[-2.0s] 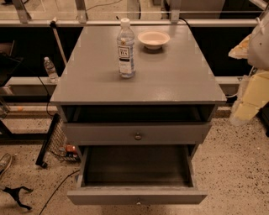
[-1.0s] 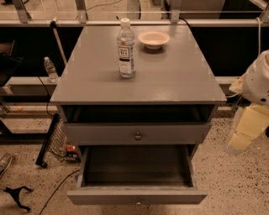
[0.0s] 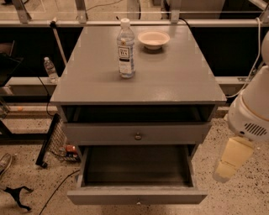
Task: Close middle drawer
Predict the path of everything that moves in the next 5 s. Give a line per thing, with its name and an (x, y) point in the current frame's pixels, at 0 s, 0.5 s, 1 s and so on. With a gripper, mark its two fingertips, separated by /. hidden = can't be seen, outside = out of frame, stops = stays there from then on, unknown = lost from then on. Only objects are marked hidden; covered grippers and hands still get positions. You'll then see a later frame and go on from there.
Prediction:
robot gripper: (224, 118)/(219, 179) (216, 135)/(204, 191) (204, 148)/(188, 202) (204, 150)/(188, 203) (205, 159)/(189, 208) (206, 168)/(189, 212) (206, 173)/(188, 213) (203, 188)/(186, 213) (196, 201)/(181, 213) (193, 199)/(177, 213) (190, 197)/(176, 213)

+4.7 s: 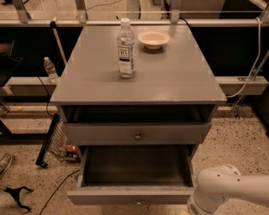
gray wooden drawer with knob: (137, 173) (137, 173) (137, 173) (137, 172) (137, 169) (137, 166) (137, 160) (137, 154) (137, 149) (137, 147) (137, 146)
robot gripper: (192, 198)/(176, 213) (189, 196)/(176, 213) (187, 194)/(175, 213) (185, 190)/(175, 211) (182, 185)/(174, 201) (181, 181)/(172, 196) (178, 174)/(169, 189) (175, 167)/(166, 180) (172, 159)/(163, 172) (171, 157)/(162, 169) (170, 154)/(161, 165)

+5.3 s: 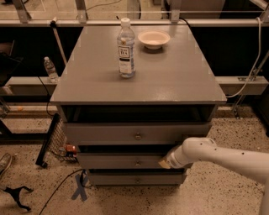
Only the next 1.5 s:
robot gripper: (169, 153)/(160, 163) (174, 156)/(165, 167) (179, 159)/(170, 171) (182, 161)/(174, 174)

